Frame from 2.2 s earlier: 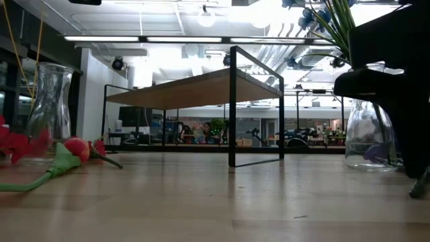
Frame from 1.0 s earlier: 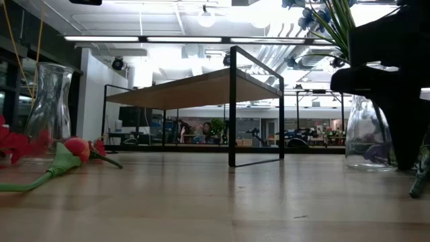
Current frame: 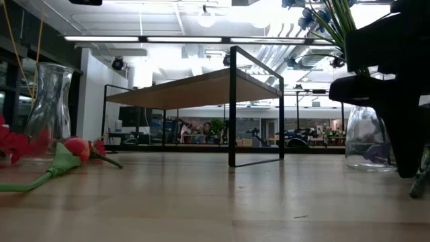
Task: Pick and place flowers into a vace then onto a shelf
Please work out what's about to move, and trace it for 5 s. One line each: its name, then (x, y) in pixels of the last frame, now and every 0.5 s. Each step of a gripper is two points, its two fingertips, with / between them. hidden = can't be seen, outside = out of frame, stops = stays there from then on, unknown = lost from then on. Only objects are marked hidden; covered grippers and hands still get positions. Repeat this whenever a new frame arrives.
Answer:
purple artificial flower: (404, 163) (406, 182) hidden hidden hidden hidden hidden hidden hidden hidden hidden
robot's right gripper: outside/(411, 190) outside outside (405, 129)/(405, 129) (387, 75)/(387, 75) outside outside outside outside outside outside

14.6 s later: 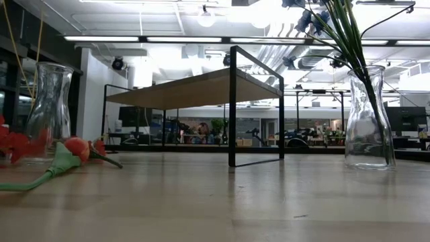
purple artificial flower: hidden hidden hidden hidden hidden hidden hidden hidden hidden (357, 22) (362, 31)

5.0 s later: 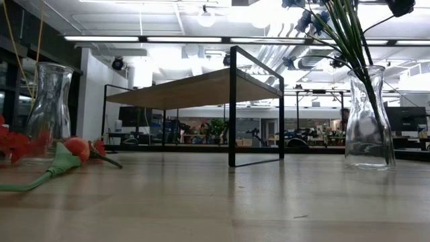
purple artificial flower: (362, 31) (361, 34) (362, 38) (366, 41) (371, 44) (383, 47) (394, 48) (397, 49) (398, 50) (403, 50) (405, 48)
blue artificial flower bunch: (345, 48) (345, 48) (347, 48) (349, 48) (354, 48) (363, 48) (371, 47) (373, 47) (376, 47) stops
clear glass vase: (369, 119) (369, 119) (370, 119) (372, 119) (377, 119) (391, 118) (401, 117) stops
robot's right gripper: outside outside (348, 8)/(348, 8) (352, 15)/(352, 15) (354, 17)/(354, 17) (360, 19)/(360, 19) (365, 24)/(365, 24) (373, 24)/(371, 31) (392, 22)/(389, 31) (419, 20)/(413, 30) outside

